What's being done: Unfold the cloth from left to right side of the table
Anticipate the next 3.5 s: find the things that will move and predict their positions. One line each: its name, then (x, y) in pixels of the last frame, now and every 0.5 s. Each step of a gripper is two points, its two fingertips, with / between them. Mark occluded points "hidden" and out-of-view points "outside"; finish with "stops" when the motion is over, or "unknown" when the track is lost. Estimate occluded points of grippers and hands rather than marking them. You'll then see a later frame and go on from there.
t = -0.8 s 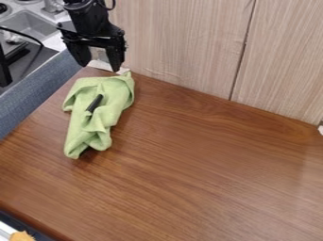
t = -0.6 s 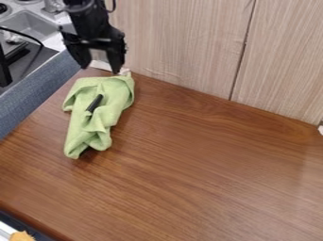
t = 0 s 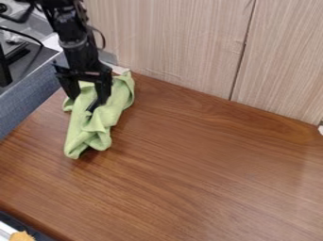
green cloth: (97, 111) (96, 111) (96, 110) (96, 110) (102, 117) (114, 128) (117, 131) (118, 132)
small black stick: (94, 104) (88, 107) (88, 105) (101, 96) (131, 103) (156, 140) (161, 152) (168, 157)
black robot gripper: (73, 99)/(102, 104) (79, 109)/(99, 114) (84, 108)/(95, 110) (99, 99)/(106, 100) (129, 105)/(136, 106) (154, 143)/(160, 144) (156, 154)/(164, 156) (150, 148)/(174, 155)

